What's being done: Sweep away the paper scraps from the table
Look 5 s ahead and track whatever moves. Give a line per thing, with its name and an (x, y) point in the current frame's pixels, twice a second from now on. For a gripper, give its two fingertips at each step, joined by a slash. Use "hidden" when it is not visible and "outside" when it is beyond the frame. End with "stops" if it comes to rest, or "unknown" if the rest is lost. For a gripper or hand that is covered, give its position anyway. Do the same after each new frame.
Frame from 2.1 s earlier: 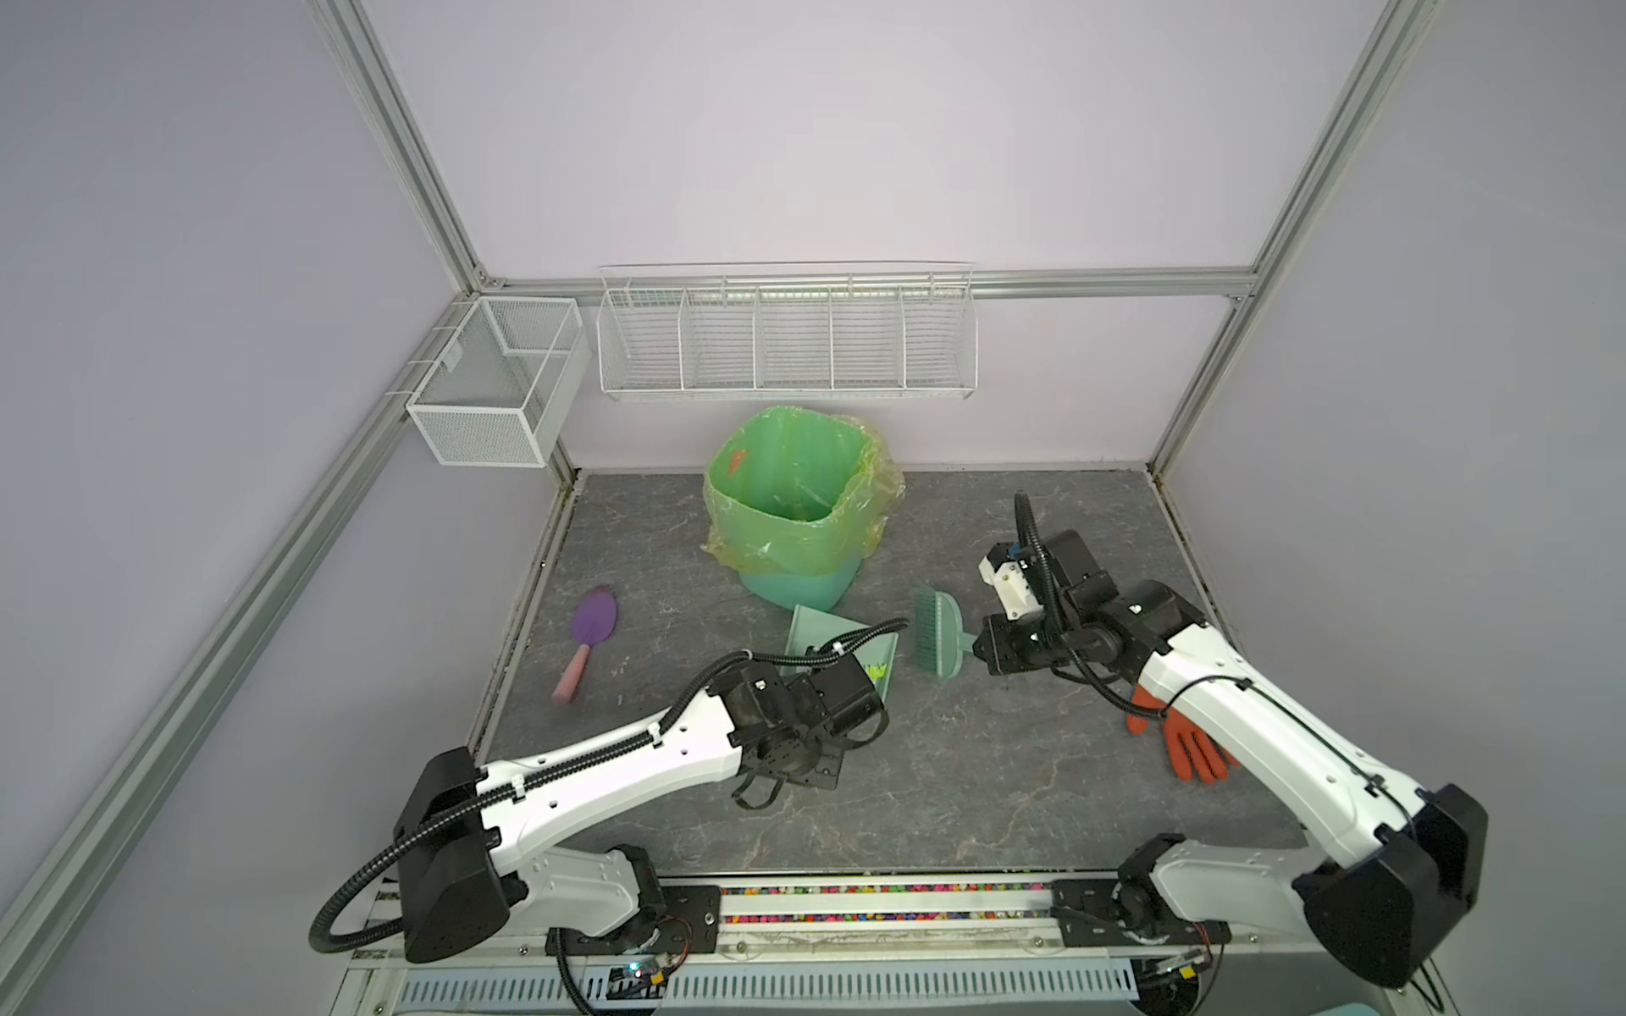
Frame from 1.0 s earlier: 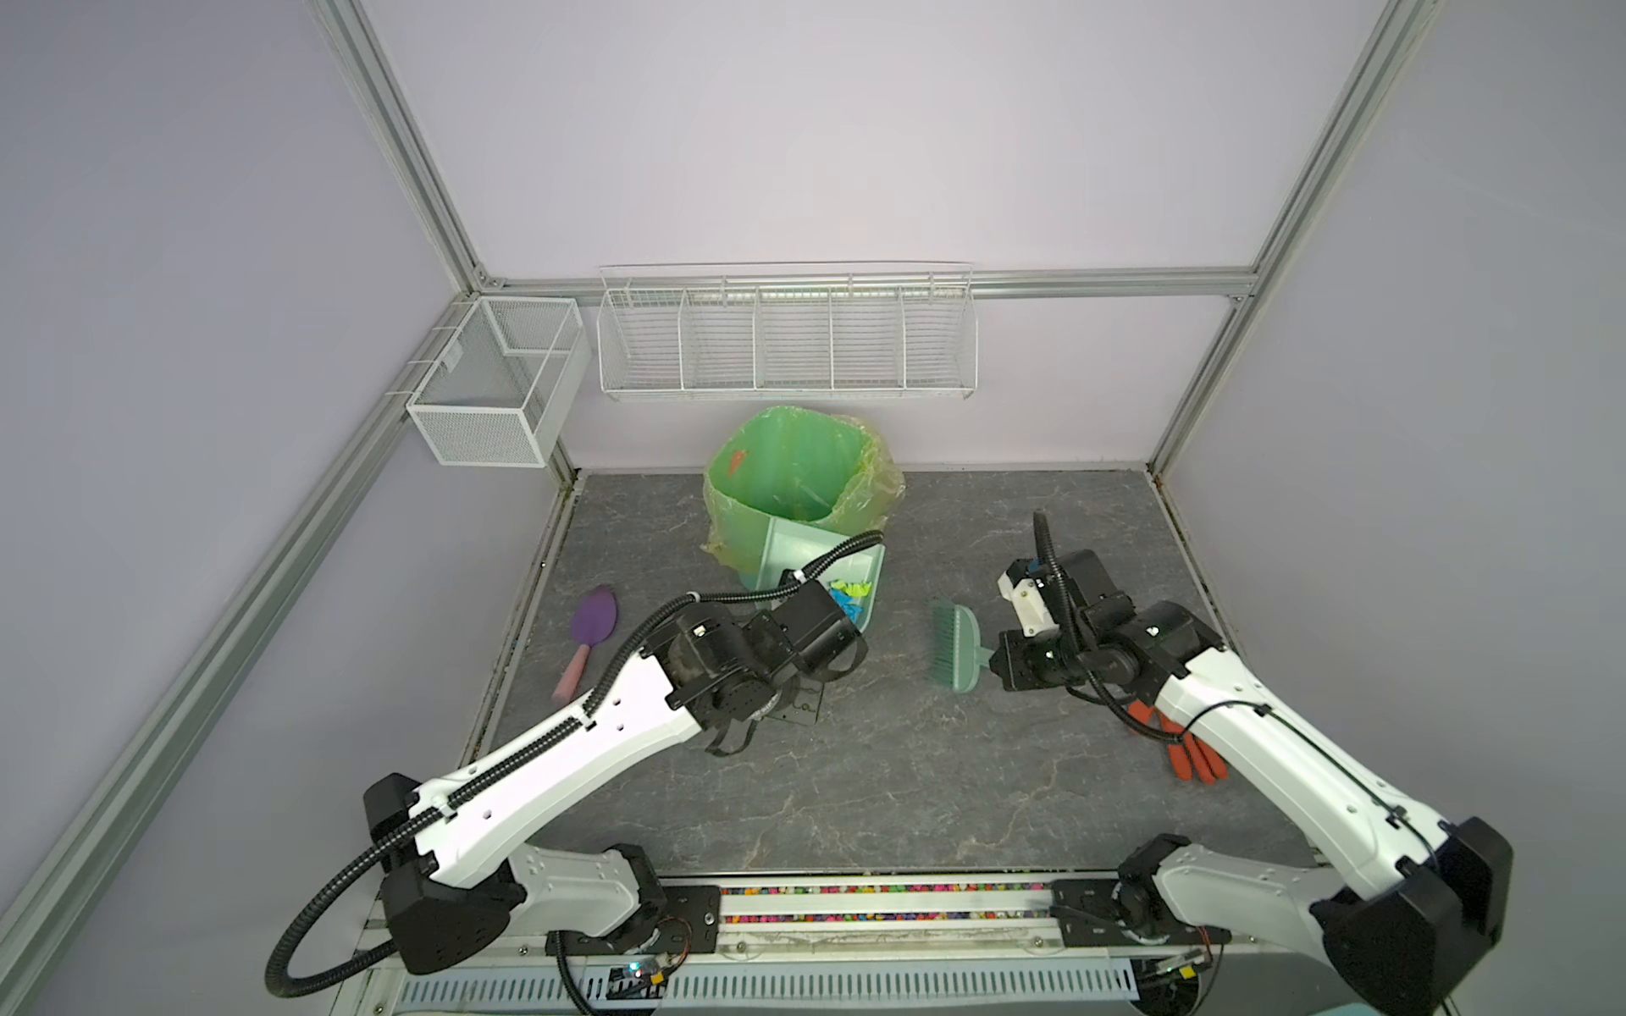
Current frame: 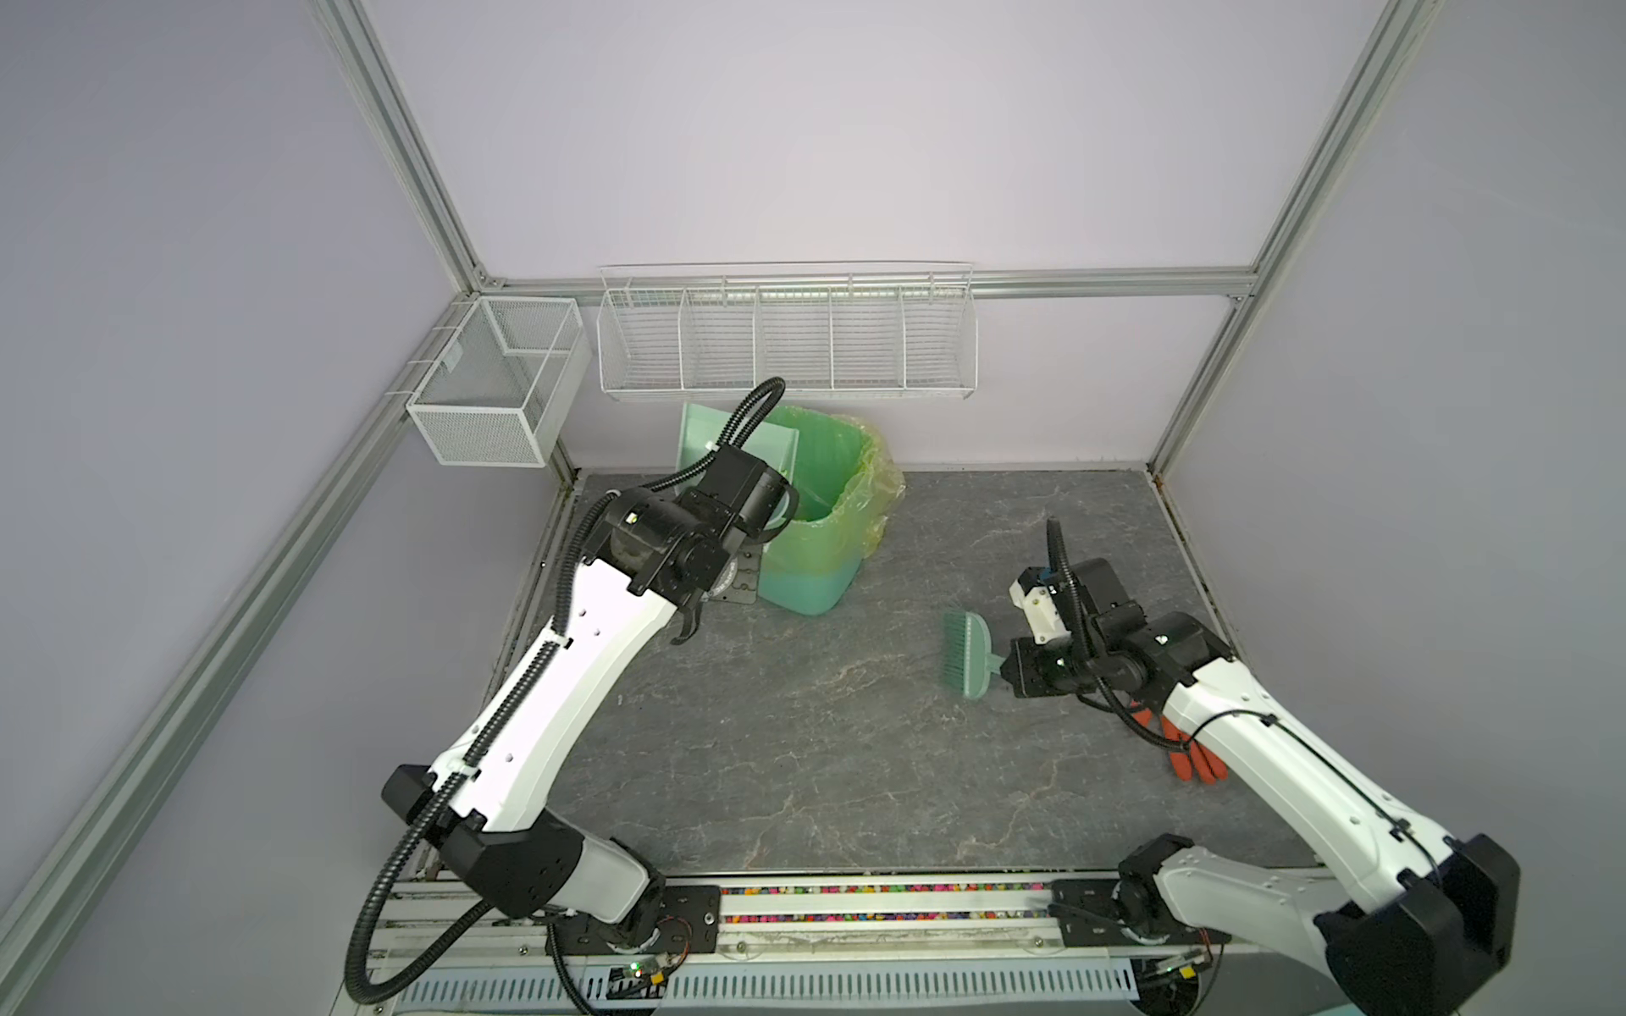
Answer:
green dustpan: (737, 460) (755, 426) (757, 410) (781, 419) (784, 419) (804, 439) (842, 475) (909, 526) (947, 564) (959, 594) (950, 597)
green hand brush: (976, 658) (976, 655) (978, 650) (978, 647) (978, 646) (989, 639) (1011, 626) (1047, 604) (1069, 573) (1064, 548) (1026, 556)
left gripper: (724, 523)/(739, 526) (746, 486)/(761, 491) (769, 462)/(782, 467) (795, 455)/(808, 458) (795, 455)/(808, 459) (797, 486)/(811, 491) (810, 537)/(826, 542) (861, 578)/(877, 586) (896, 615)/(911, 623) (910, 634)/(925, 642) (910, 635)/(925, 643)
right gripper: (1001, 660)/(1001, 673) (1004, 660)/(1004, 673) (1006, 658)/(1006, 670) (1004, 655)/(1004, 668) (1004, 653)/(1004, 666) (1016, 646)/(1014, 659) (1039, 634)/(1036, 647) (1077, 616)/(1073, 628) (1097, 596)/(1090, 609) (1096, 578)/(1088, 590) (1060, 582)/(1052, 594)

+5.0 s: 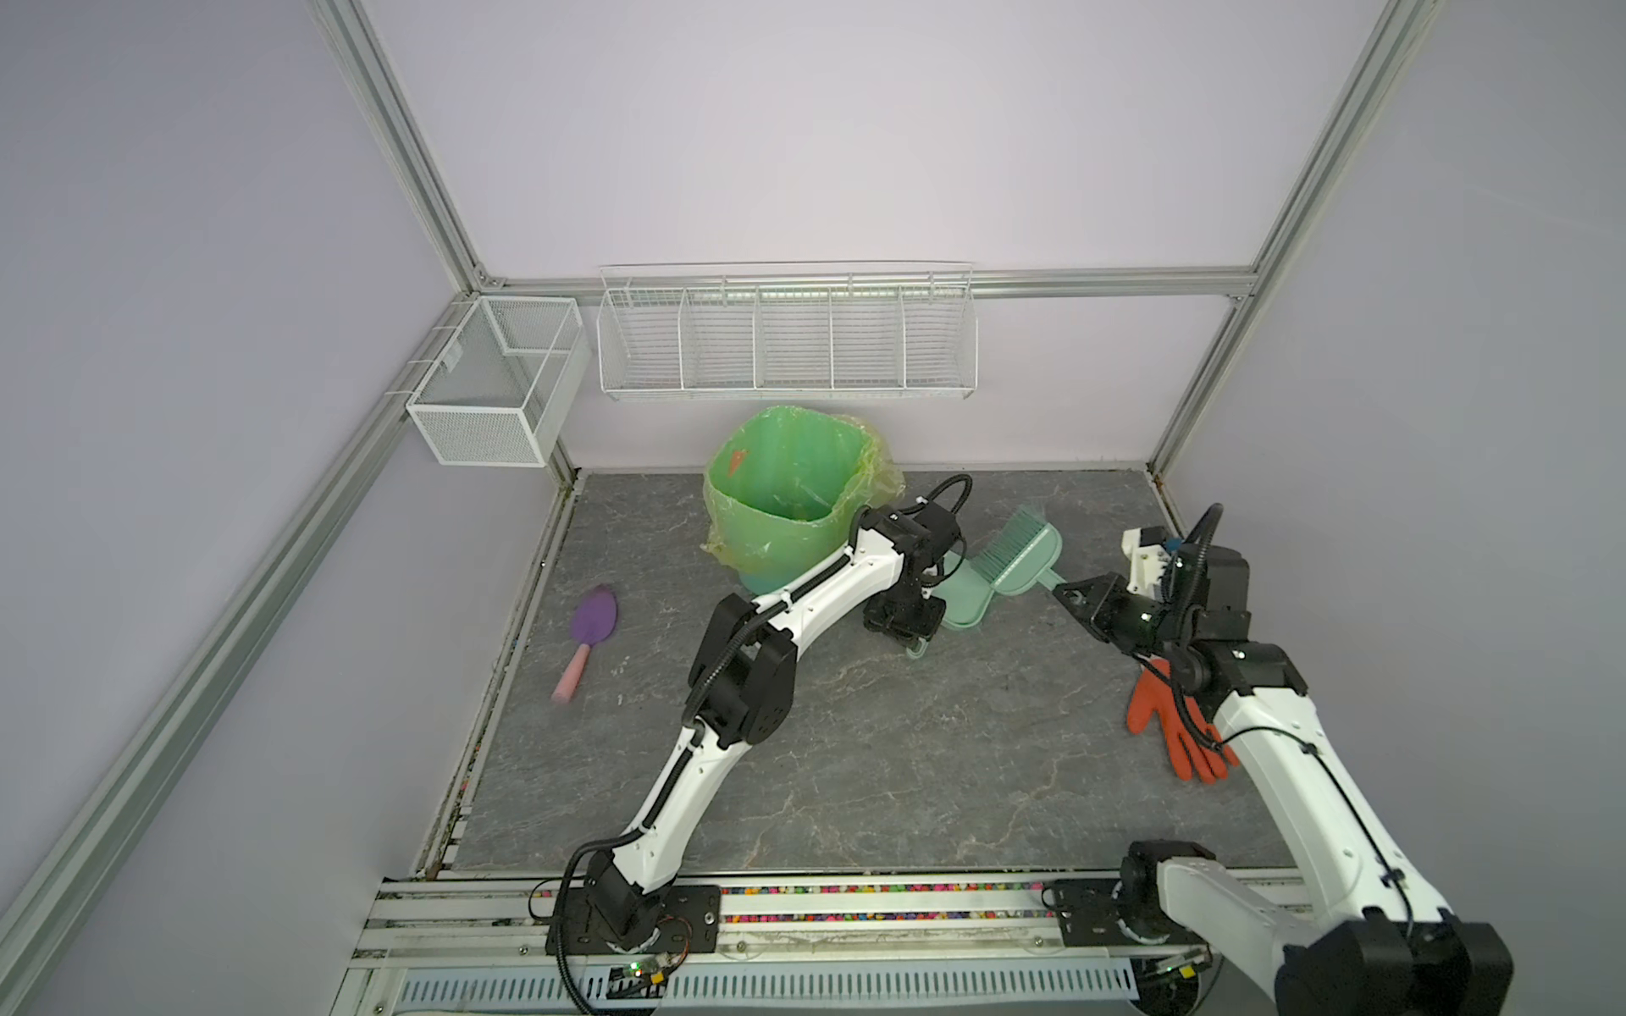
green hand brush: (1026, 556) (993, 569) (976, 587) (971, 591) stops
left gripper: (910, 635)/(925, 643) (910, 632)/(925, 638) (910, 627)/(930, 632) (911, 626)/(936, 632) (915, 631)/(943, 640) (908, 657)/(936, 669) (822, 678)/(853, 687) (732, 657)/(765, 663) (683, 613)/(724, 616) (642, 613)/(683, 617) (640, 596)/(681, 594)
right gripper: (1060, 582)/(1052, 594) (1029, 587)/(1021, 599) (1009, 602)/(1001, 615) (1022, 603)/(1007, 622) (1037, 605)/(1016, 628) (1059, 607)/(1036, 629) (1091, 606)/(1069, 629) (1116, 611)/(1097, 645) (1125, 612)/(1107, 647) (1121, 611)/(1104, 644) (1111, 608)/(1096, 640)

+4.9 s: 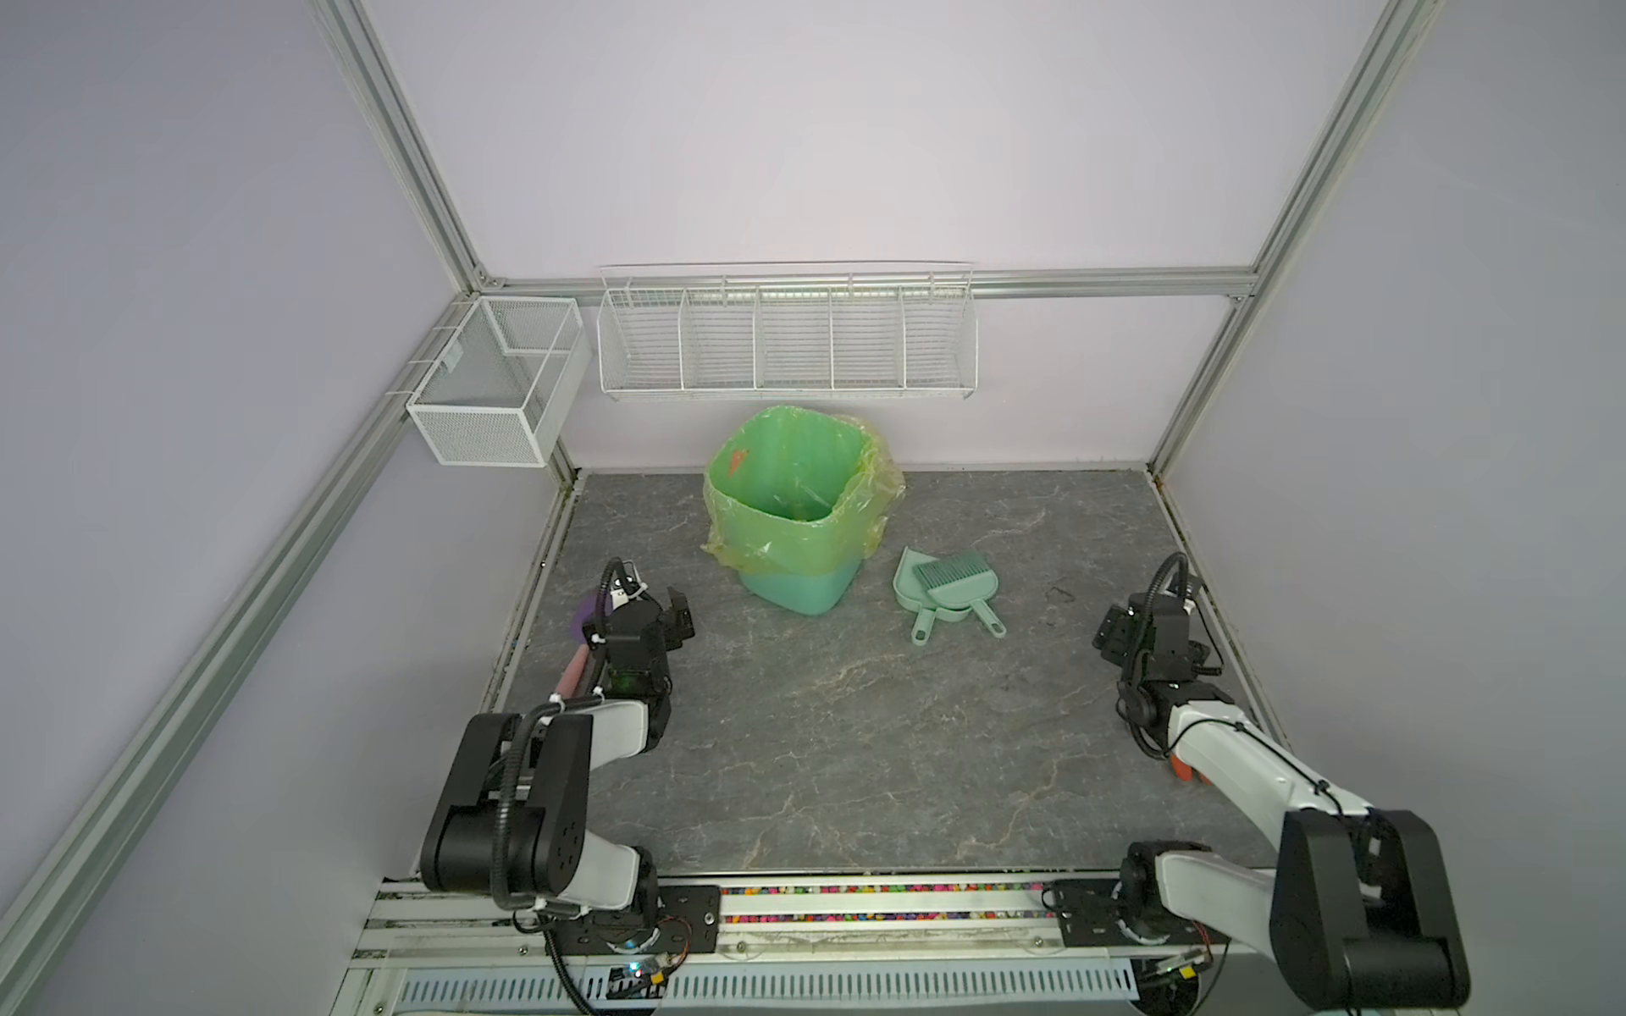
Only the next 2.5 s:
right gripper: (1113, 607)/(1098, 640) (1101, 610)/(1089, 642) (1082, 612)/(1074, 643) (1067, 612)/(1062, 643) stops

